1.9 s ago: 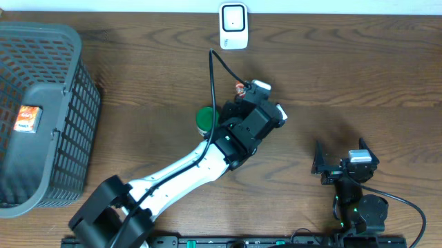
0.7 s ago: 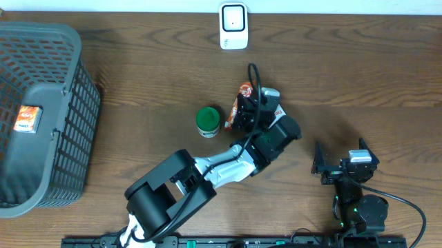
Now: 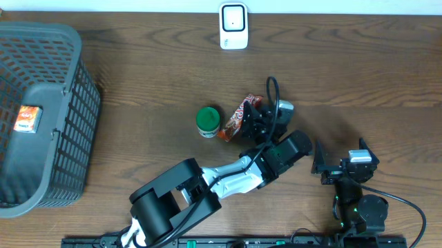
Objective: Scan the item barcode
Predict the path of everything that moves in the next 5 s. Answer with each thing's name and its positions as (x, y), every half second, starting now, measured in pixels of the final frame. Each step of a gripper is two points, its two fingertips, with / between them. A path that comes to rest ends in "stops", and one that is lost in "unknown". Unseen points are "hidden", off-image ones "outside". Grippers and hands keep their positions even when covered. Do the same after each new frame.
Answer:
small orange box: (28, 119) (28, 119) (28, 119) hidden hidden hidden (20, 117) hidden hidden hidden (148, 109)
robot's left gripper: (248, 103)/(262, 106) (243, 90)/(269, 101) (92, 66)/(147, 62) outside/(30, 84) (7, 129)/(25, 94) (22, 123)/(35, 92) (32, 125)/(43, 96) (31, 128)/(38, 106) (30, 119)/(33, 114) (6, 95)/(9, 88) (186, 117)/(193, 117)

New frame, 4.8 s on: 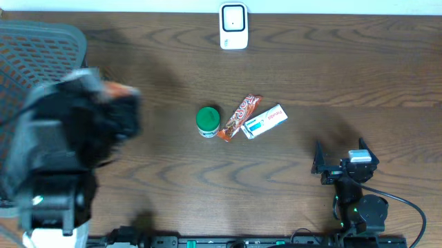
small orange box: (116, 93) (197, 132) (260, 165) (265, 169) (282, 162) stops
robot's left gripper: (125, 101)/(130, 98) (234, 153)/(238, 157) (256, 177)/(257, 180) (264, 179)/(267, 184) (257, 174)/(268, 187) (223, 143)/(246, 161) (164, 101)/(200, 115) (46, 26)/(109, 18) (66, 41)/(126, 44) (48, 71)/(110, 72) (38, 85)/(99, 81)
robot's right gripper: (319, 142)/(357, 139) (319, 142)/(357, 139) (319, 142)/(357, 139) (319, 142)/(357, 139) (319, 142)/(357, 139) (319, 142)/(357, 139) (318, 141)/(356, 139) (302, 148)/(328, 144) (349, 154)/(378, 171) (331, 146)/(357, 168) (309, 139)/(324, 172)

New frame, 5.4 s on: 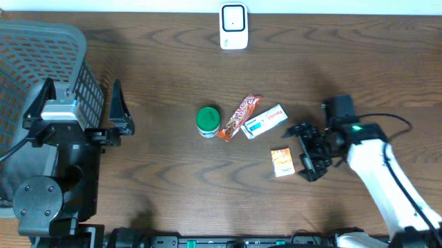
small orange box: (282, 162) (282, 162) (282, 162) (282, 162) (278, 161) (270, 159) (261, 161) (253, 159) (250, 148) (249, 129) (246, 93)
robot's left gripper: (59, 80)/(117, 80) (63, 80)/(121, 81) (63, 80)/(121, 81) (63, 80)/(121, 81) (63, 80)/(121, 81) (62, 81)/(120, 82) (62, 81)/(120, 82) (64, 82)/(121, 83) (69, 86)/(124, 87) (96, 133)/(142, 136) (98, 137)/(142, 143)
robot's right gripper: (284, 139)/(297, 170) (278, 147)/(289, 178) (283, 143)/(294, 174) (281, 144)/(291, 174) (276, 150)/(284, 172) (269, 150)/(281, 168) (254, 153)/(267, 170) (245, 145)/(252, 165) (244, 142)/(250, 161) (241, 118)/(249, 129) (237, 82)/(256, 87)

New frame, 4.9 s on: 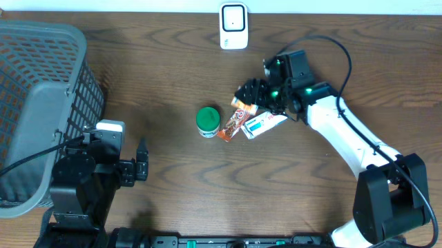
small orange box: (245, 104) (247, 61) hidden hidden hidden (271, 70) (270, 71) (269, 71) (270, 73) (271, 75) (339, 93)
robot's left gripper: (97, 134)/(142, 139) (100, 147)/(143, 152) stops
robot's right gripper: (236, 95)/(253, 101) (248, 42)/(267, 47) (233, 18)/(255, 21) (221, 7)/(242, 8) (227, 7)/(249, 8) (265, 21)/(284, 19) (307, 62)/(340, 65) (257, 71)/(287, 68) (254, 77)/(282, 74) (263, 79)/(275, 78) (332, 84)/(340, 84)

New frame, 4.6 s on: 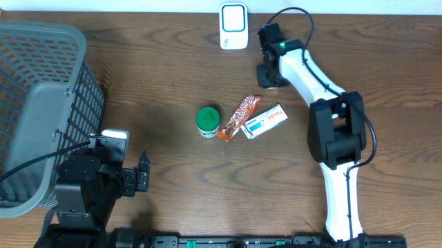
small orange box: (271, 76) (356, 97) (416, 132) (430, 165) hidden (430, 165) stops
white Panadol box: (264, 121) (264, 121) (264, 121) (264, 121) (264, 121) (264, 121) (264, 121) (265, 127) (275, 134) stops
robot's right gripper: (270, 83)/(278, 82) (355, 85)/(365, 86) (422, 146)/(441, 160) (422, 109)/outside (300, 79)/(330, 89) (264, 100)/(295, 113) (259, 114)/(282, 132) (260, 123)/(275, 126) (268, 133)/(293, 123) (261, 137)/(286, 125) (257, 139)/(281, 130)

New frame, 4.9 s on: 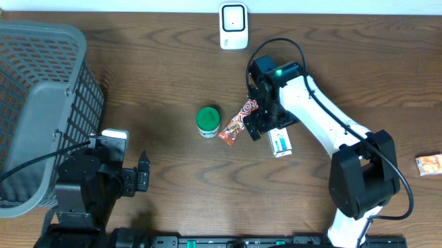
white Panadol box: (278, 135) (278, 135) (278, 135) (278, 135) (278, 135) (278, 135) (273, 142) (263, 147) (253, 143) (251, 136) (262, 107)
robot's right gripper: (254, 138)/(284, 125) (259, 141)/(266, 139) (240, 156)/(268, 146) (249, 143)/(278, 132) (261, 125)/(290, 118) (263, 135)/(287, 129) (269, 132)/(282, 130) (256, 147)/(266, 146) (245, 145)/(253, 145) (243, 140)/(251, 139) (246, 84)/(259, 79)

